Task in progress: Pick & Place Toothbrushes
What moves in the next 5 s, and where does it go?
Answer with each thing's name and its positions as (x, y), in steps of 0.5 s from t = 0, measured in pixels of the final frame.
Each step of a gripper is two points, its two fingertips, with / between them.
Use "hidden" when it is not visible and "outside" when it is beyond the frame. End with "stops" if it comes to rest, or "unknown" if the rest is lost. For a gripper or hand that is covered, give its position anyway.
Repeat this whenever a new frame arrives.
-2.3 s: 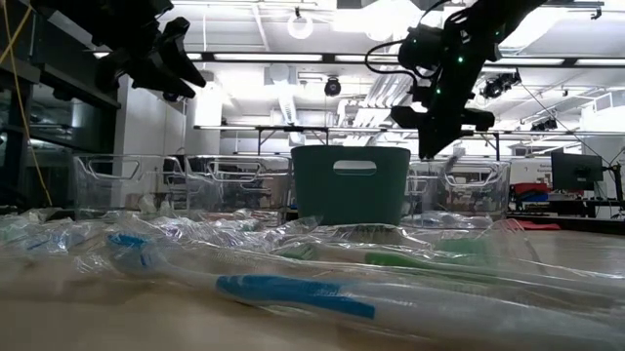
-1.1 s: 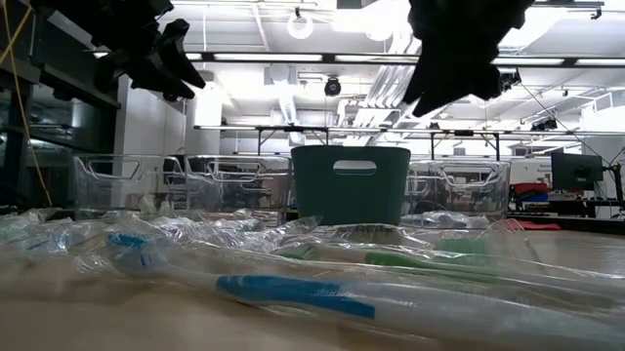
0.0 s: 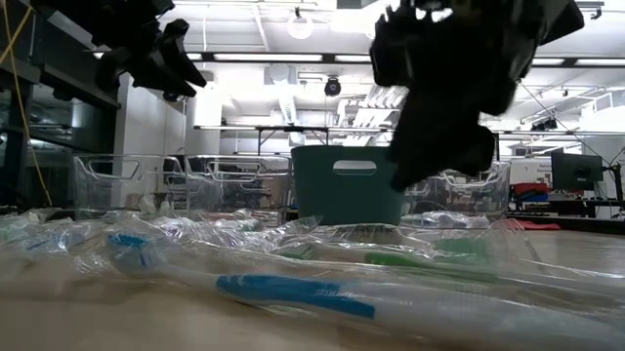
wrapped green toothbrush: (408, 242) (408, 242) (408, 242) (408, 242) (408, 242) (411, 242) (409, 226) (361, 176) (309, 192) (299, 216) (299, 220)
robot's left gripper: (203, 86)/(194, 95) (203, 87)/(194, 95) (203, 87)/(194, 95) (201, 89)/(193, 96) (201, 89)/(193, 96) (201, 89)/(193, 96) (201, 89)/(193, 96) (207, 97)/(198, 101) (251, 81)/(239, 81) (262, 61)/(249, 60) (262, 66)/(250, 66)
robot's right gripper: (385, 161)/(391, 186) (346, 115)/(359, 142) (317, 165)/(336, 182) (318, 205)/(340, 213) (319, 222)/(343, 229) (323, 225)/(334, 229) (329, 223)/(330, 223) (312, 110)/(312, 110) (288, 39)/(288, 40) (302, 48)/(302, 49) (327, 160)/(335, 160)

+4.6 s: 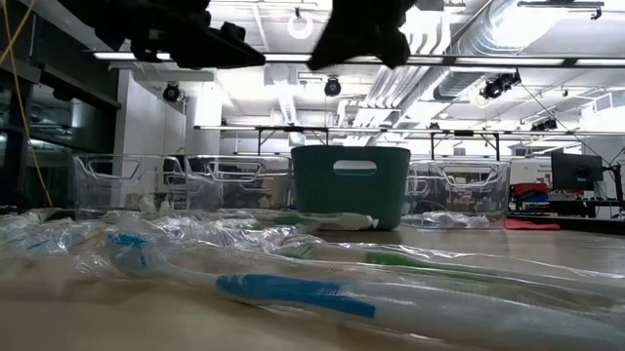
wrapped green toothbrush: (299, 220) (299, 220) (302, 214) (306, 206) (319, 125) (292, 95) (272, 82) (272, 86) (267, 96) (223, 99) (169, 101)
robot's left gripper: (262, 61)/(249, 61) (262, 66)/(250, 66) (260, 72)/(247, 72) (259, 74)/(246, 74) (260, 73)/(247, 76) (260, 67)/(247, 83) (262, 98)/(250, 114) (256, 112)/(256, 112) (255, 113)/(255, 114) (225, 84)/(225, 84) (148, 93)/(148, 93)
robot's right gripper: (311, 67)/(312, 67) (328, 185)/(337, 181) (332, 238)/(339, 230) (341, 218)/(341, 218) (355, 125)/(356, 125) (316, 106)/(317, 107) (293, 85)/(294, 86) (294, 86)/(299, 92) (327, 53)/(339, 70) (358, 32)/(369, 45) (361, 33)/(373, 46)

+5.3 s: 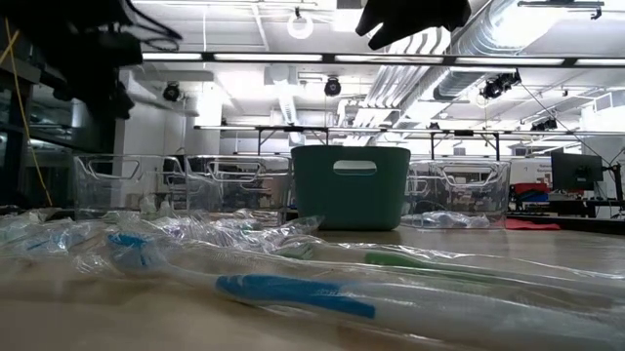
wrapped green toothbrush: (137, 101) (138, 135) (140, 169) (142, 203) stops
robot's left gripper: (127, 116)/(127, 116) (120, 151)/(120, 151) (119, 160)/(126, 164) (138, 154)/(148, 160) (176, 125)/(180, 126) (179, 125)/(182, 125) (178, 126)/(180, 126) (177, 126)/(180, 127) (175, 128)/(178, 129) (172, 132)/(175, 133) (171, 133)/(174, 134)
robot's right gripper: (360, 33)/(372, 46) (360, 33)/(372, 46) (360, 34)/(373, 46) (361, 33)/(374, 48) (386, 52)/(394, 78) (394, 83)/(393, 137) (344, 79)/(362, 123) (276, 142)/(312, 174) (295, 187)/(333, 214) (303, 207)/(340, 229) (302, 230)/(339, 252)

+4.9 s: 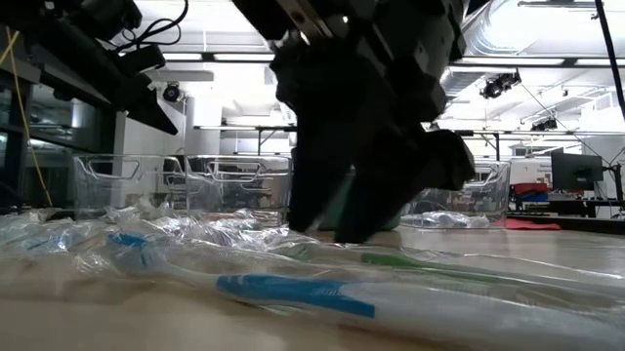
wrapped green toothbrush: (438, 269) (432, 267) (426, 265) (342, 180) (276, 114) (236, 73) (248, 57) (250, 52) (244, 53) (156, 213) (156, 214)
robot's left gripper: (172, 132)/(174, 133) (171, 133)/(173, 134) (171, 134)/(173, 135) (171, 134)/(173, 134) (192, 113)/(189, 110) (233, 86)/(225, 82) (242, 70)/(229, 63) (244, 48)/(231, 38) (245, 42)/(232, 31) (245, 43)/(236, 35) (198, 126)/(193, 127)
robot's right gripper: (300, 227)/(339, 249) (315, 237)/(326, 244) (314, 227)/(314, 228) (299, 119)/(299, 120) (279, 31)/(279, 31) (251, 9)/(251, 10) (260, 1)/(260, 1) outside outside outside (295, 48)/(295, 48)

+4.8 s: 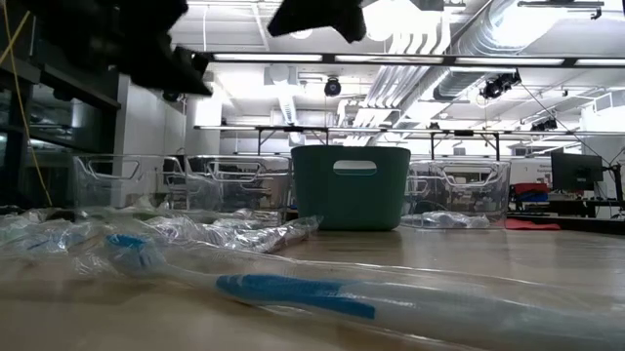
wrapped green toothbrush: (156, 214) (156, 214) (156, 217) (159, 212) (161, 182) (159, 120) (160, 153) (170, 164) (162, 181) (154, 198) (149, 208)
robot's left gripper: (210, 96)/(209, 96) (195, 171)/(170, 180) (183, 214)/(158, 224) (165, 221)/(164, 221) (172, 172)/(172, 172) (167, 121)/(167, 121) (150, 135)/(150, 135) (164, 146)/(163, 146) (174, 144)/(155, 147) (173, 137)/(158, 138) (184, 88)/(171, 91)
robot's right gripper: (272, 29)/(272, 30) (319, 60)/(319, 60) (322, 58)/(322, 58) (322, 58)/(322, 58) (324, 56)/(324, 56) (324, 57)/(324, 58) (324, 57)/(324, 57) (324, 57)/(324, 57) (333, 64)/(333, 64) (371, 88)/(372, 88) (379, 46)/(381, 57)

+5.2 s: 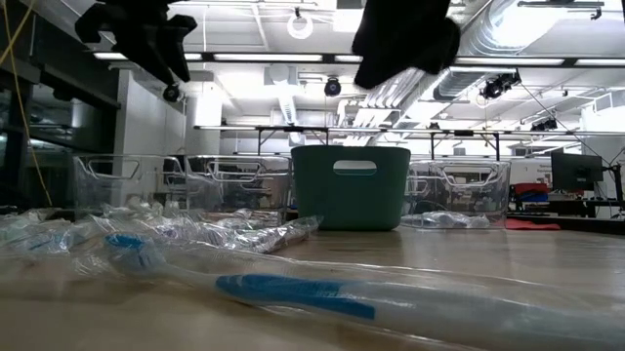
wrapped gray and white toothbrush: (281, 232) (281, 232) (281, 232) (281, 234) (283, 235) (285, 235) (297, 236) (331, 216) (351, 123) (426, 82) (452, 111)
wrapped purple toothbrush: (252, 240) (252, 240) (252, 240) (252, 240) (254, 241) (255, 241) (275, 241) (343, 244) (372, 244) stops
robot's right gripper: (359, 57)/(361, 84) (293, 136)/(315, 147) (276, 182)/(303, 193) (280, 208)/(307, 217) (286, 222)/(313, 230) (286, 211)/(313, 219) (295, 235)/(321, 240) (308, 244)/(311, 244) (312, 147)/(312, 147) (412, 74)/(413, 74) (433, 108)/(434, 108)

